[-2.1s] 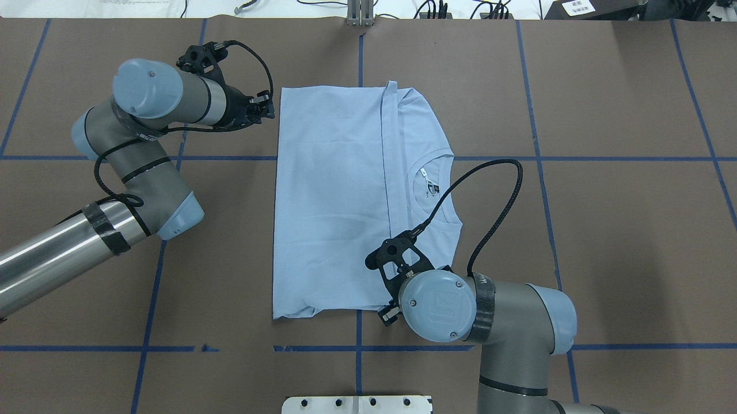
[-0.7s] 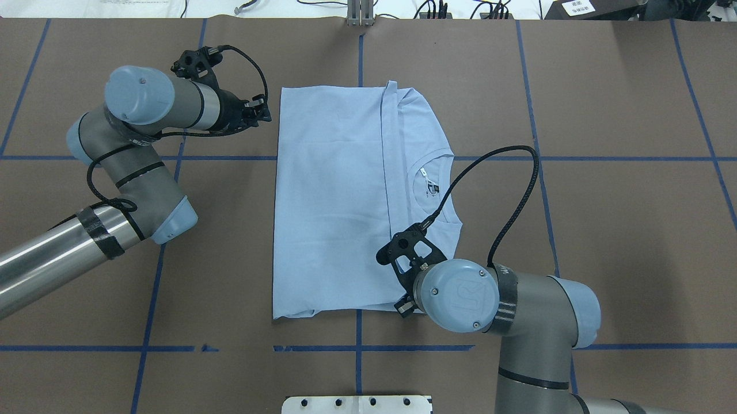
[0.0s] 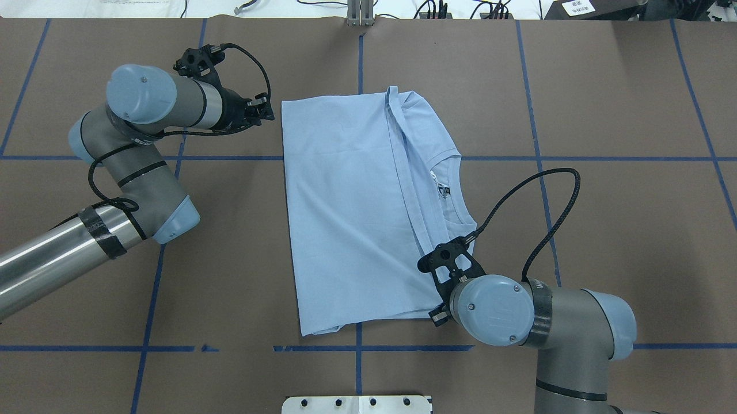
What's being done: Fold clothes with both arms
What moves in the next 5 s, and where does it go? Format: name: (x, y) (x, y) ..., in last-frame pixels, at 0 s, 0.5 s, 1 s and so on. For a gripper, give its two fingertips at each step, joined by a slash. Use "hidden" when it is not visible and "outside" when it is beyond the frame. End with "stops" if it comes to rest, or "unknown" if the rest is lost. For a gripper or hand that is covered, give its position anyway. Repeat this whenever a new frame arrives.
robot's right gripper: (455, 299)/(455, 299) (466, 304)/(468, 303) (445, 303)/(472, 288) (437, 283)/(456, 273) (445, 272)/(453, 267) (453, 264)/(453, 264) (471, 267)/(471, 267) (471, 274)/(471, 274) (453, 278)/(478, 270) (431, 288)/(468, 297) (430, 289)/(467, 304)

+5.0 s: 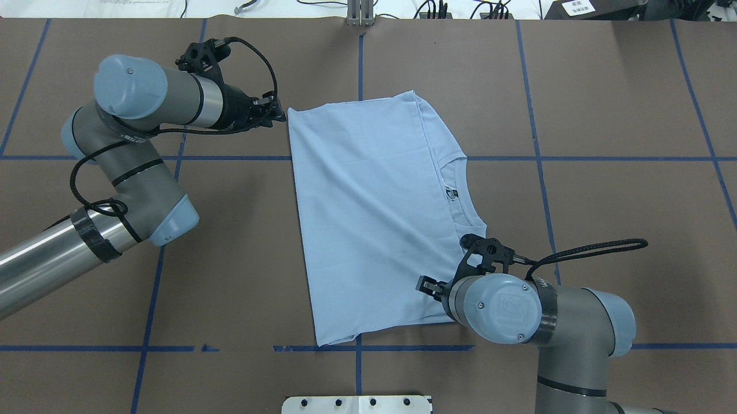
robot's left gripper: (272, 123)/(284, 117) (272, 123)/(284, 117) (272, 122)/(284, 117) (272, 122)/(284, 117) (272, 122)/(284, 117) (272, 122)/(284, 117) (268, 128)/(280, 122) (273, 187)/(287, 179) (277, 277)/(297, 265) (282, 325)/(303, 312) (283, 347)/(303, 334)
robot's right gripper: (430, 289)/(467, 304) (433, 285)/(469, 300) (437, 284)/(473, 300) (444, 285)/(478, 300) (449, 288)/(474, 299) (458, 294)/(461, 296) (448, 296)/(451, 298) (439, 313)/(442, 315) (436, 319)/(439, 320) stops

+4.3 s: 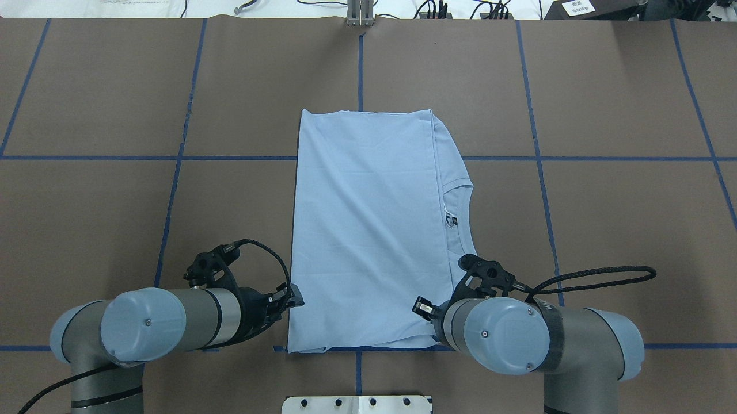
light blue T-shirt: (379, 233) (379, 233) (379, 233) (379, 233) (375, 236) (371, 238) (370, 207) (370, 197) (367, 191) stops
robot's left gripper: (280, 311)/(301, 298) (282, 340)/(303, 326) (285, 350)/(302, 339) (296, 347)/(297, 347) (304, 351)/(304, 351) (306, 304)/(307, 304) (298, 205)/(298, 204) (297, 155)/(298, 154) (280, 106)/(282, 105) (243, 87)/(271, 75) (161, 88)/(197, 86)
robot's right gripper: (435, 318)/(438, 320) (435, 318)/(438, 320) (435, 319)/(438, 320) (434, 319)/(437, 320) (431, 317)/(434, 319) (421, 296)/(424, 298) (419, 220)/(421, 223) (414, 172)/(416, 175) (406, 128)/(412, 133) (431, 78)/(465, 96) (521, 74)/(560, 86)

